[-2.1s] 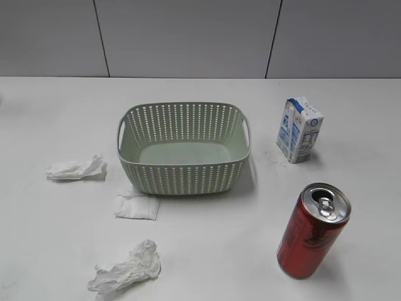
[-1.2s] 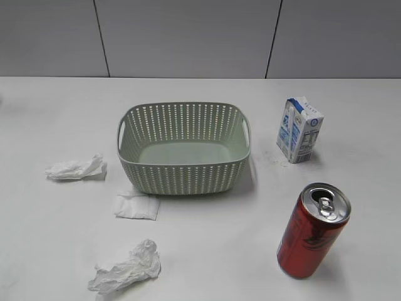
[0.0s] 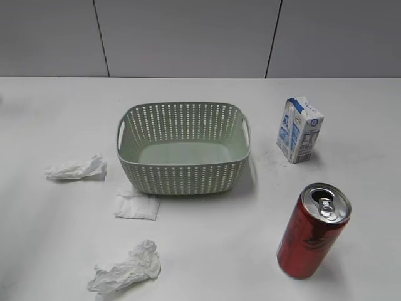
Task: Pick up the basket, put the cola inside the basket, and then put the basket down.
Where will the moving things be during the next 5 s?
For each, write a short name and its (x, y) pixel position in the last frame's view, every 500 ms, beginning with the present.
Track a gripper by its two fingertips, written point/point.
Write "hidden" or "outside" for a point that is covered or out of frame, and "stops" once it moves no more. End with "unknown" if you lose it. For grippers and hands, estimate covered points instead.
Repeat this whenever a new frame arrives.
green perforated plastic basket: (184, 148) (184, 148) (184, 148) (184, 148) (184, 148) (184, 148) (186, 149) (176, 119) (164, 145) (165, 140) (164, 138)
robot's left gripper: outside outside/(34, 14) (94, 93)/(127, 95) (110, 134)/(140, 136) (119, 145)/(140, 146) (122, 148)/(137, 148) (130, 149)/(132, 149) (124, 124)/(125, 124) (106, 141)/(106, 141) (109, 137)/(110, 137) (109, 134)/(109, 134)
robot's right gripper: outside outside outside outside outside outside outside outside outside (400, 179)/outside (311, 181)/(361, 174)

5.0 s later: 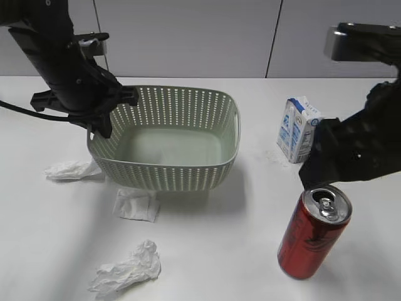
green perforated plastic basket: (164, 138) (164, 138) (164, 138) (166, 140) (169, 142) (179, 144) (194, 147) (194, 147) (194, 149) (195, 146) (185, 142)
red cola can: (313, 231) (313, 231) (313, 231) (316, 234) (316, 153) (284, 119) (236, 121) (221, 129) (216, 140) (217, 134) (205, 129)
robot's left gripper: (109, 134)/(109, 134) (108, 133)/(108, 133) (108, 133)/(108, 133) (109, 135)/(109, 134) (112, 142)/(112, 142) (122, 144)/(122, 144) (137, 143)/(137, 143) (136, 142)/(137, 142) (135, 143)/(136, 143) (135, 144)/(135, 144) (130, 142)/(130, 142)
robot's right gripper: (311, 181)/(361, 174) (291, 199)/(338, 192) (297, 221)/(345, 214) (294, 226)/(331, 221) (307, 179)/(342, 167) (270, 16)/(307, 10) (220, 115)/(247, 103) (205, 124)/(238, 109) (198, 67)/(233, 55) (358, 23)/(395, 21) outside

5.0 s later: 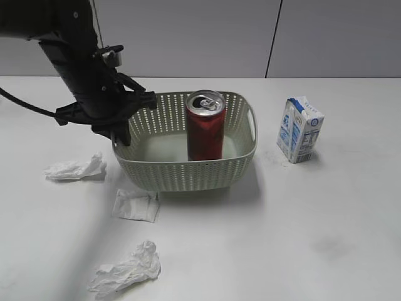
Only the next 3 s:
robot's left gripper: (130, 142)/(130, 142) (131, 148)/(131, 148) (123, 149)/(143, 147) (80, 102)/(120, 97) outside outside outside

